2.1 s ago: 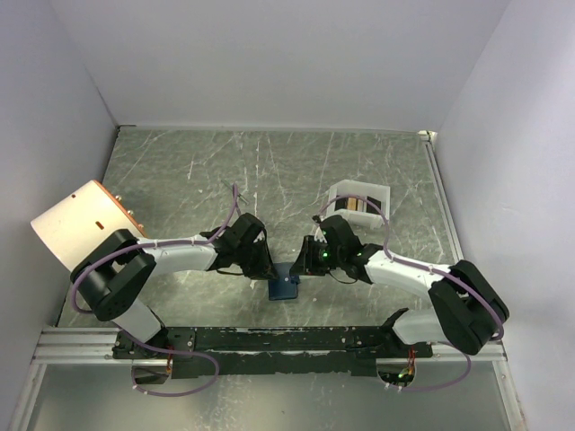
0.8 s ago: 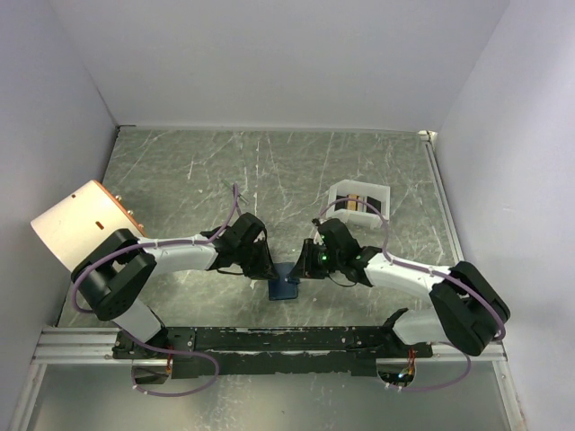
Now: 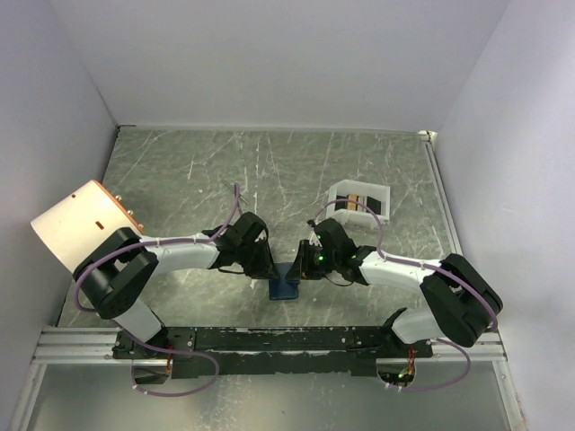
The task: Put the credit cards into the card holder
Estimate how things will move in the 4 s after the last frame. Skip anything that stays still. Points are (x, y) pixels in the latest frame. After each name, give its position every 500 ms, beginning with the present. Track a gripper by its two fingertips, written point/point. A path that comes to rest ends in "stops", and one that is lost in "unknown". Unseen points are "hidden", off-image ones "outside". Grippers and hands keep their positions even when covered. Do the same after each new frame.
robot's left gripper: (275, 278)/(279, 277) (275, 278)/(279, 277) (275, 278)/(279, 277) (276, 278)/(279, 277) (276, 278)/(279, 277) (276, 279)/(279, 278) (276, 278)/(280, 277) (259, 261)/(276, 256) (229, 226)/(253, 225)
robot's right gripper: (287, 276)/(291, 276) (286, 277)/(289, 277) (287, 278)/(289, 278) (287, 278)/(289, 278) (287, 278)/(289, 278) (288, 278)/(289, 278) (288, 278)/(289, 278) (292, 256)/(300, 255) (309, 212)/(342, 214)

